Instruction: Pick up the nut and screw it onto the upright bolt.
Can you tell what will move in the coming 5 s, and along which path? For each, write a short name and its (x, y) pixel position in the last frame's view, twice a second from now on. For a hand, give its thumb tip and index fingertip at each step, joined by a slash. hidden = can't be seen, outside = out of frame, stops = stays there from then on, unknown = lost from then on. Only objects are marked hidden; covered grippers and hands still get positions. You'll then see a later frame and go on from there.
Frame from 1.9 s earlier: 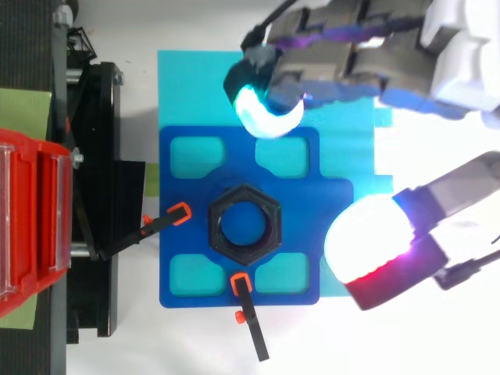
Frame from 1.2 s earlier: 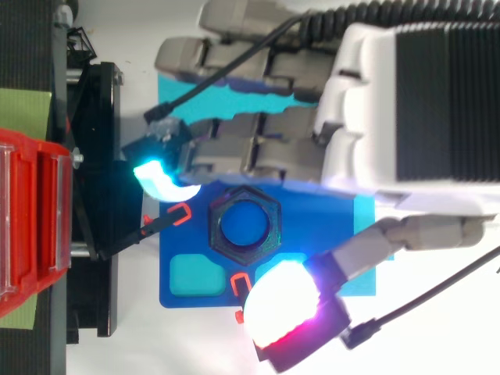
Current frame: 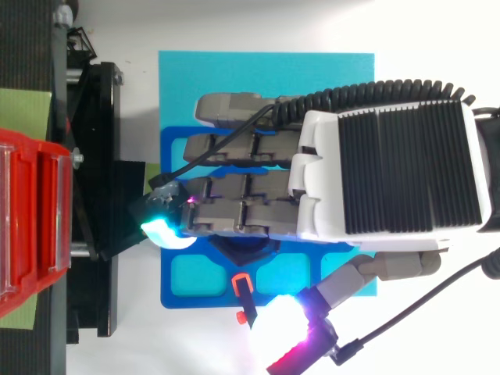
five-fingered robot hand: (269, 333)/(163, 235) (281, 293)/(207, 191) (305, 258)/(253, 166) (309, 247)/(260, 157) (283, 270)/(206, 174) (271, 287)/(182, 190) (278, 288)/(204, 194) (286, 271)/(234, 182) (297, 243)/(267, 170) (293, 237)/(253, 168) (267, 260)/(173, 184)

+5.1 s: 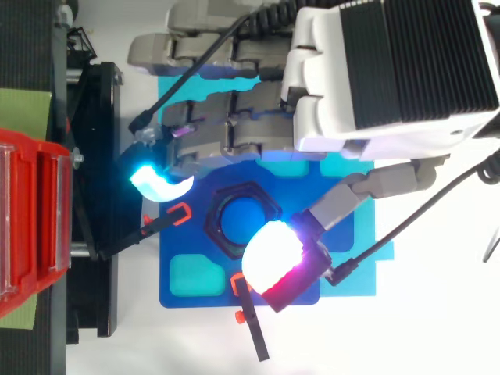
five-fingered robot hand: (262, 264)/(157, 187) (267, 264)/(171, 191) (270, 271)/(183, 196) (273, 266)/(214, 190) (282, 236)/(259, 164) (289, 208)/(244, 133) (293, 263)/(172, 174) (294, 304)/(162, 224) (293, 304)/(166, 227) (291, 297)/(168, 219) (295, 295)/(176, 218)

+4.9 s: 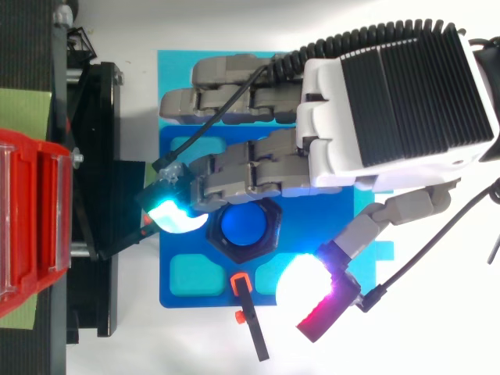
five-fingered robot hand: (294, 297)/(173, 220) (299, 288)/(186, 209) (302, 281)/(207, 198) (305, 267)/(235, 182) (309, 259)/(240, 179) (302, 263)/(212, 188) (295, 267)/(184, 198) (291, 272)/(166, 209) (296, 275)/(179, 216) (298, 273)/(187, 214) (303, 263)/(217, 202)

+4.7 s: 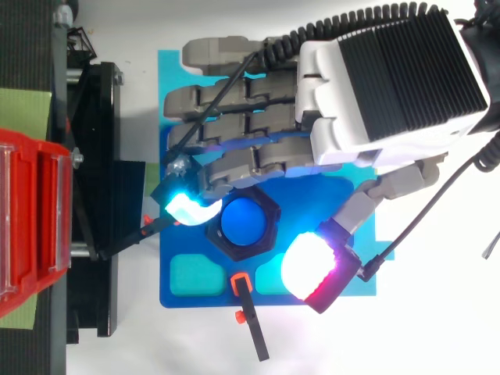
five-fingered robot hand: (299, 272)/(190, 213) (305, 256)/(236, 195) (312, 241)/(281, 177) (308, 256)/(208, 170) (296, 273)/(164, 185) (295, 270)/(183, 195) (299, 266)/(196, 192) (302, 261)/(210, 188) (303, 255)/(236, 180) (310, 234)/(280, 166) (318, 231)/(248, 151)

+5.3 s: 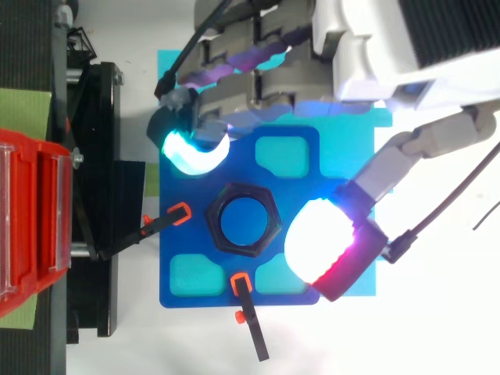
five-fingered robot hand: (307, 250)/(194, 159) (300, 265)/(190, 186) (308, 267)/(208, 193) (309, 261)/(243, 190) (310, 255)/(277, 187) (315, 247)/(258, 174) (303, 259)/(198, 173) (289, 286)/(174, 209) (291, 286)/(186, 216) (294, 284)/(189, 217) (298, 282)/(191, 217)

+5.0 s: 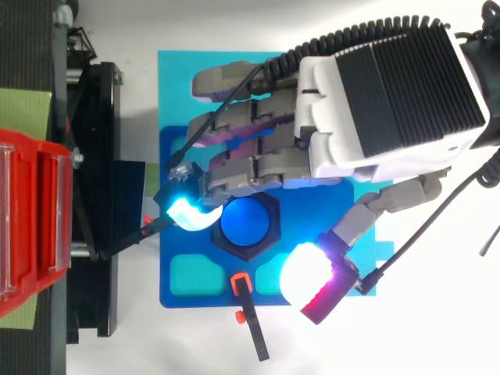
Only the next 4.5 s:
five-fingered robot hand: (298, 282)/(191, 217) (298, 275)/(200, 206) (298, 270)/(220, 190) (310, 244)/(225, 162) (323, 218)/(229, 135) (319, 225)/(211, 146) (302, 259)/(186, 193) (302, 260)/(194, 200) (302, 256)/(195, 198) (304, 249)/(199, 192)

